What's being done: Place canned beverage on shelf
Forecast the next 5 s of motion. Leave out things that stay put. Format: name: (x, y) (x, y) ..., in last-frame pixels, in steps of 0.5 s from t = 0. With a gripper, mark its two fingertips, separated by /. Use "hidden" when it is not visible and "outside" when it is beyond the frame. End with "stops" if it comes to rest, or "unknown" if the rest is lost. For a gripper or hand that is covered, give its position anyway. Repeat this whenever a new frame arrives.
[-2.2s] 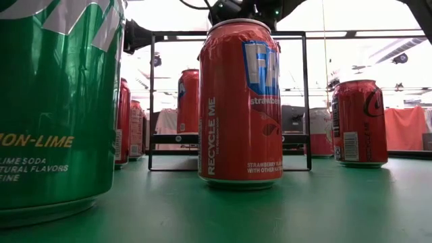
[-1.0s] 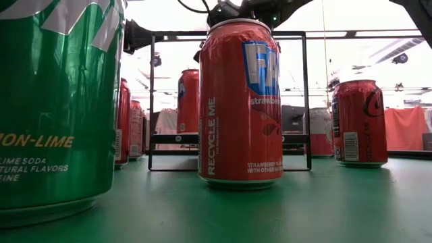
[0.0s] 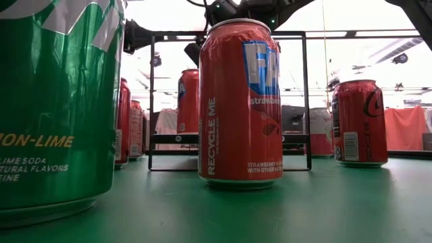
right gripper: (205, 84)/(240, 88) (205, 84)/(240, 88) (197, 68)/(233, 73) (217, 57)/(246, 61) (238, 55)/(264, 61) (268, 47)/(293, 53) (299, 43)/(323, 47) (323, 53)/(345, 59) (327, 65)/(362, 73) (330, 81)/(367, 84) (333, 94)/(369, 92)

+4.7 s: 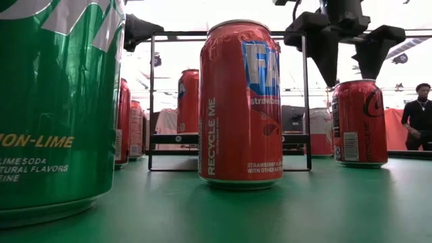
red Coca-Cola can: (360, 124) (358, 123) (349, 107) (317, 90) (282, 86) hidden hidden hidden hidden hidden hidden
right gripper: (331, 87)/(369, 89) (335, 98)/(370, 94) (330, 86)/(364, 81) (303, 69)/(336, 69) (261, 66)/(291, 74) (242, 71)/(273, 78) (236, 78)/(268, 82) (235, 80)/(267, 84) (234, 82)/(265, 86) stops

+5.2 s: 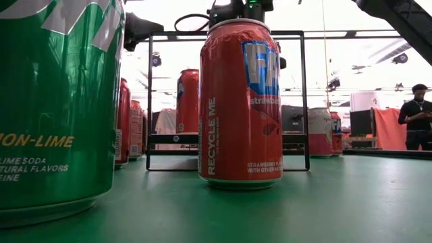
right gripper: (232, 82)/(263, 86) (227, 79)/(258, 83) (225, 78)/(257, 81) (225, 79)/(257, 82) (229, 81)/(259, 86) (238, 84)/(267, 91) (242, 83)/(271, 92) (242, 80)/(271, 89) (239, 80)/(268, 89) (239, 79)/(268, 88) (236, 75)/(265, 85)

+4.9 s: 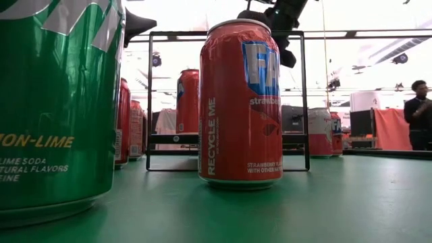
right gripper: (238, 76)/(267, 85) (228, 74)/(258, 84) (220, 73)/(250, 83) (220, 74)/(250, 84) (221, 74)/(251, 84) (223, 74)/(253, 84) (232, 75)/(262, 84) (239, 76)/(269, 84) (240, 76)/(270, 85) (239, 79)/(268, 87) (236, 81)/(266, 89)

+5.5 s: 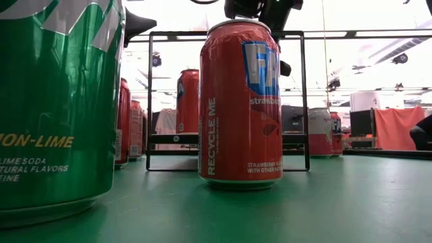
right gripper: (234, 84)/(263, 92) (227, 82)/(257, 91) (216, 77)/(246, 86) (211, 75)/(241, 84) (211, 73)/(241, 83) (214, 75)/(244, 84) (214, 77)/(244, 85) (212, 77)/(242, 85) (211, 78)/(240, 86) (209, 78)/(239, 86) (207, 76)/(237, 84)

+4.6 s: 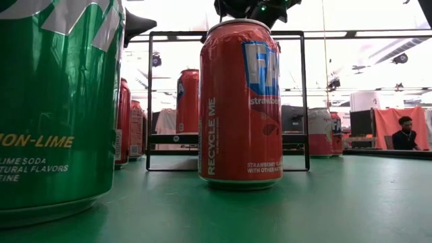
right gripper: (209, 78)/(239, 86) (207, 76)/(236, 84) (196, 68)/(228, 76) (190, 72)/(223, 78) (192, 74)/(225, 80) (191, 73)/(225, 80) (193, 76)/(226, 82) stops

